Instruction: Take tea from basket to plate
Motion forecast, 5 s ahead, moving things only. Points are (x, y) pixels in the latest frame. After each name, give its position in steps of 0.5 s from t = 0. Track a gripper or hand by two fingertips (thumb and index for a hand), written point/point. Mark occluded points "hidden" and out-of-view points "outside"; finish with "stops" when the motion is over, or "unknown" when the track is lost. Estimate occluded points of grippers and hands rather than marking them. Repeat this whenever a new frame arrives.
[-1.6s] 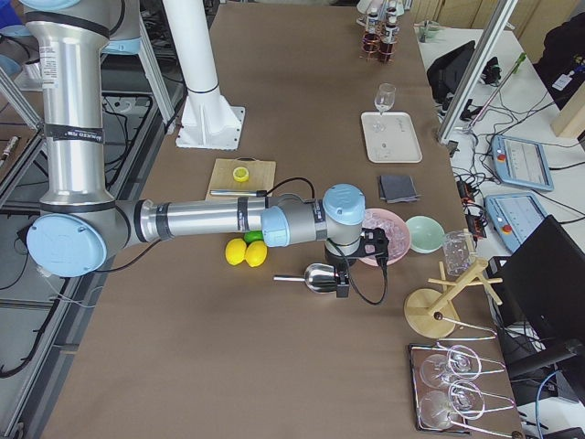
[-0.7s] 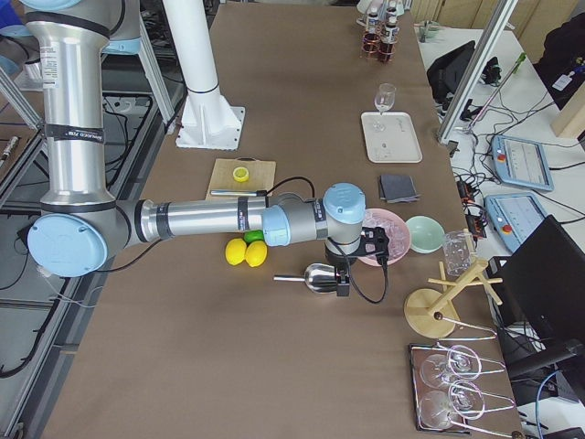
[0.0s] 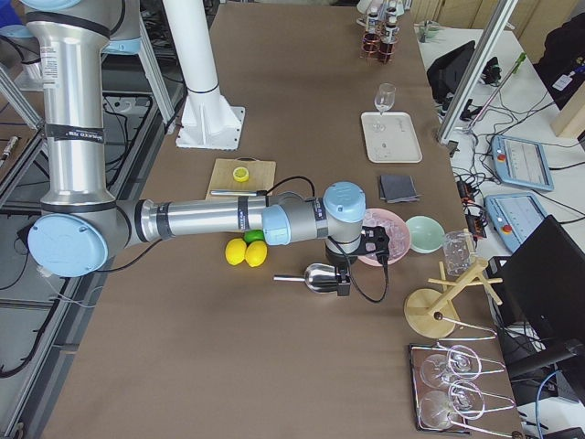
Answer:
dark tea bottle with white cap: (388, 40) (375, 44) (363, 48) (351, 53) (334, 77) (321, 100) (320, 112) (320, 123) stops
copper wire basket: (379, 37) (366, 38) (353, 40) (339, 43) (322, 66) (308, 86) (309, 98) (309, 109) stops
dark tea bottle with white cap: (371, 33) (357, 34) (344, 36) (330, 39) (313, 61) (300, 82) (299, 96) (299, 109) stops
dark tea bottle with white cap: (388, 26) (374, 27) (359, 28) (344, 30) (330, 52) (319, 73) (317, 85) (316, 96) stops
robot's left gripper: outside outside outside (348, 2)/(352, 1) (329, 29)/(333, 29) (314, 50)/(319, 50) (308, 64)/(313, 65) (304, 80)/(309, 80) (306, 76)/(311, 77) stops
robot's right gripper: (339, 262)/(342, 291) (339, 261)/(342, 291) (340, 260)/(343, 290) (340, 259)/(343, 289) (341, 249)/(345, 278) (339, 244)/(344, 273) (339, 232)/(346, 260) (338, 214)/(349, 241) (335, 202)/(348, 226) (333, 172)/(348, 194) (326, 145)/(342, 165)

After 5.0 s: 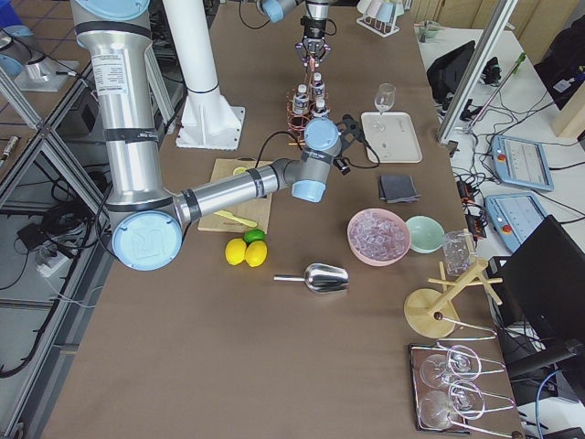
robot's right gripper: (327, 147)/(343, 168) (316, 117)/(333, 135) (307, 100)/(324, 116) (313, 100)/(330, 114) (310, 98)/(327, 110) (313, 95)/(331, 107) (317, 94)/(333, 105) (315, 94)/(330, 105) (321, 97)/(332, 105) stops

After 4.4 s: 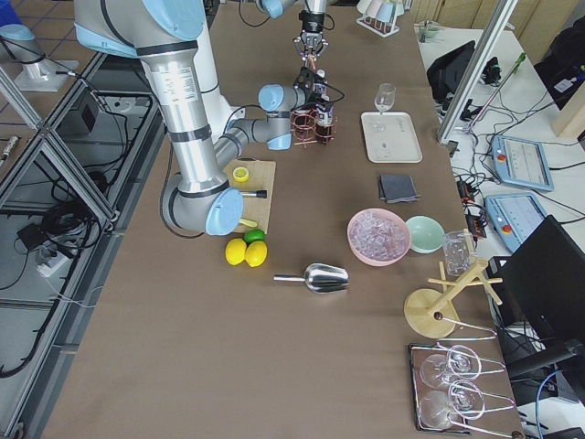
dark tea bottle with white cap: (324, 120) (324, 118) (324, 116) (325, 114) (331, 107) (337, 100) (351, 106) (371, 121) (386, 132) (389, 131) (392, 130)
copper wire basket: (312, 107) (312, 107) (313, 106) (314, 106) (314, 106) (314, 106) (315, 102) (316, 97) (318, 88) (325, 70) (333, 52)
dark tea bottle with white cap: (302, 107) (302, 106) (302, 106) (303, 105) (303, 105) (303, 105) (305, 102) (308, 96) (311, 88) (318, 68) (325, 49)
dark tea bottle with white cap: (319, 93) (319, 93) (320, 93) (320, 92) (320, 92) (319, 92) (321, 89) (325, 84) (329, 76) (336, 58) (344, 39)
robot's left gripper: (306, 70)/(310, 70) (307, 69)/(310, 69) (307, 69)/(311, 69) (308, 68)/(313, 69) (308, 68)/(314, 68) (308, 68)/(314, 68) (309, 68)/(314, 68) (310, 67)/(315, 67) (325, 44)/(330, 45) (330, 14)/(335, 14) (329, 6)/(334, 6)
robot's right gripper: (321, 96)/(332, 104) (321, 96)/(332, 103) (324, 97)/(330, 101) (325, 93)/(331, 97) (331, 83)/(337, 87) (339, 71)/(345, 76) (353, 77)/(358, 82) (376, 96)/(382, 101) (397, 106)/(402, 111) (408, 107)/(413, 113) (406, 104)/(410, 109)

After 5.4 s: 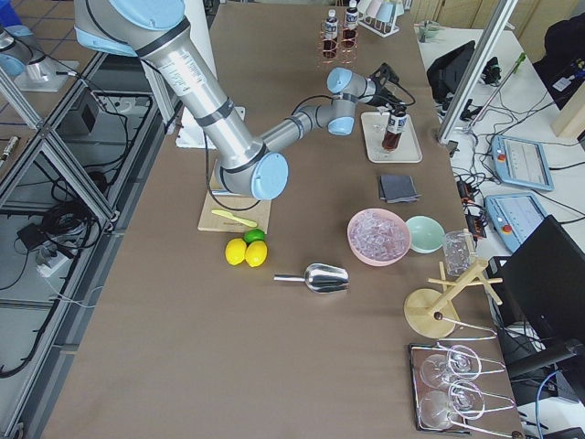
copper wire basket: (338, 39) (351, 36) (363, 33) stops
dark tea bottle with white cap: (330, 35) (343, 33) (356, 31) (358, 27) (356, 27) (354, 28) stops
dark tea bottle with white cap: (349, 26) (362, 25) (374, 25) (376, 23) (374, 23) stops
robot's right gripper: (401, 104)/(405, 109) (397, 106)/(400, 112) (396, 106)/(400, 112) (390, 100)/(400, 116) (389, 98)/(399, 114) (388, 106)/(400, 123) (379, 128)/(389, 147) (371, 157)/(378, 178) (363, 190)/(366, 212) (345, 231)/(346, 257) (320, 276)/(320, 307)

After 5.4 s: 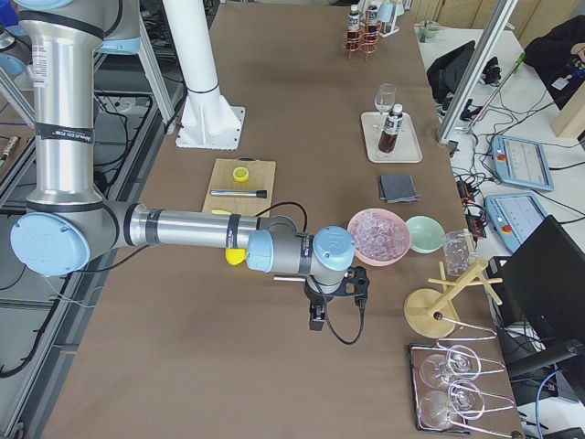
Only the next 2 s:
person's hand: (582, 47)/(574, 51) (560, 82)/(554, 89) (555, 84)/(550, 90) (551, 83)/(546, 88) (548, 82)/(543, 87)

